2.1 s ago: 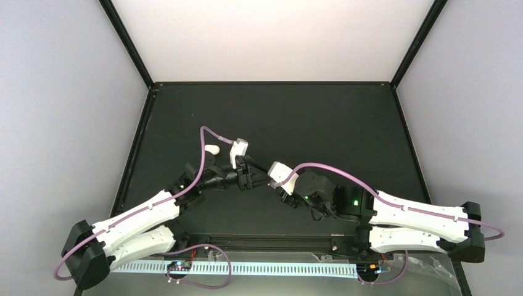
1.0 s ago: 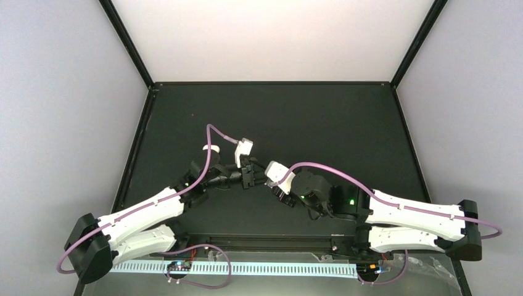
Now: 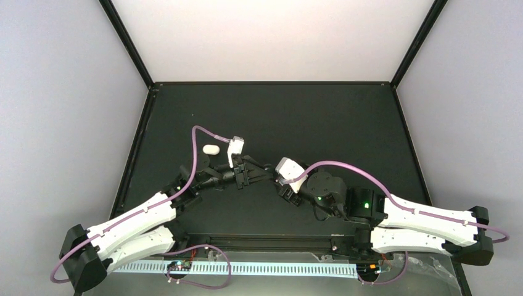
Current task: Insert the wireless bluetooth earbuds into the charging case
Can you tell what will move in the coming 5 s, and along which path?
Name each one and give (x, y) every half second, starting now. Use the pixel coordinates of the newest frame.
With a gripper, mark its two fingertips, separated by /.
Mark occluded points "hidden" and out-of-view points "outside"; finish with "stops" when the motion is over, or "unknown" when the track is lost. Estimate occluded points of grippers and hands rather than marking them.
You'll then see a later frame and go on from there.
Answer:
black charging case: (269, 172) (268, 172) (268, 172) (268, 172) (269, 173) (268, 174) (260, 173) (257, 179) (255, 186) stops
left gripper: (268, 170)/(270, 177) (266, 170)/(268, 177) (266, 170)/(267, 177) (266, 170)/(268, 178) (268, 173)/(270, 179) (267, 173)/(269, 181) (258, 174)/(259, 181) (254, 179)/(255, 186) (253, 186)/(253, 194) stops
right gripper: (274, 179)/(283, 165) (270, 180)/(279, 166) (270, 180)/(279, 166) (270, 182)/(279, 167) (271, 185)/(280, 169) (272, 186)/(282, 168) (277, 186)/(289, 161) (270, 190)/(279, 166) (259, 193)/(266, 171) (256, 192)/(263, 170) (258, 188)/(266, 167)

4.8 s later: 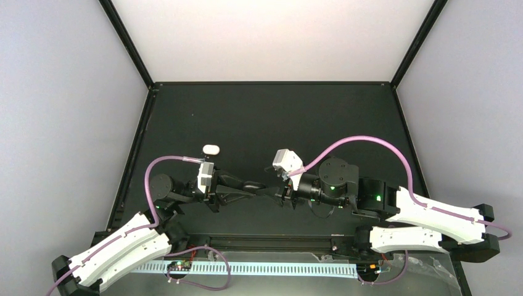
right gripper: (257, 191)/(264, 169) (261, 182)/(270, 162) (265, 182)/(274, 160) (289, 171)/(293, 165) (295, 195)/(297, 189) (293, 202)/(296, 194) (290, 202)/(294, 194) (288, 203)/(292, 195) stops

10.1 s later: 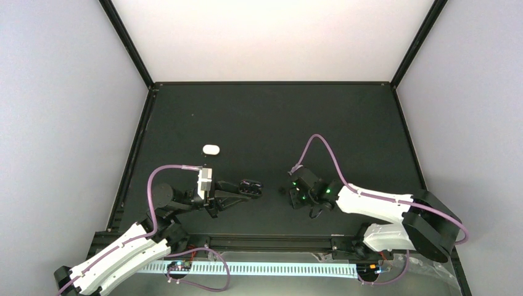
black charging case: (251, 189) (251, 189) (251, 189) (251, 189) (251, 189) (252, 190) (256, 194) (260, 198) (260, 203) (259, 206) (259, 208)
black earbud: hidden hidden hidden hidden hidden hidden (290, 196) (283, 208) (270, 209) (267, 210) (266, 210)
left gripper: (250, 191)/(251, 198) (250, 191)/(251, 198) (250, 191)/(251, 198) (250, 191)/(251, 198) (250, 191)/(251, 198) (251, 192)/(252, 200) (253, 195)/(253, 203) (257, 200)/(257, 208) (257, 205)/(257, 213) (257, 207)/(255, 216) (257, 208)/(255, 217)
right gripper: (293, 205)/(295, 196) (295, 205)/(297, 197) (297, 204)/(299, 197) (298, 204)/(300, 198) (299, 203)/(300, 198) (296, 200)/(297, 195) (291, 198)/(290, 195) (283, 210)/(283, 206) (271, 211)/(270, 208) (269, 211)/(267, 208) (268, 211)/(266, 208)

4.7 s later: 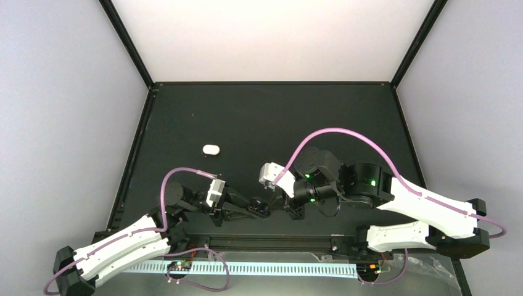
right gripper: (268, 211)/(266, 208) (267, 212)/(266, 208) (267, 212)/(265, 209) (266, 213)/(264, 209) (265, 212)/(264, 209) (264, 212)/(263, 209) (263, 212)/(262, 208) (266, 212)/(264, 205) (276, 200)/(275, 195) (286, 189)/(285, 184) (282, 190)/(284, 183)

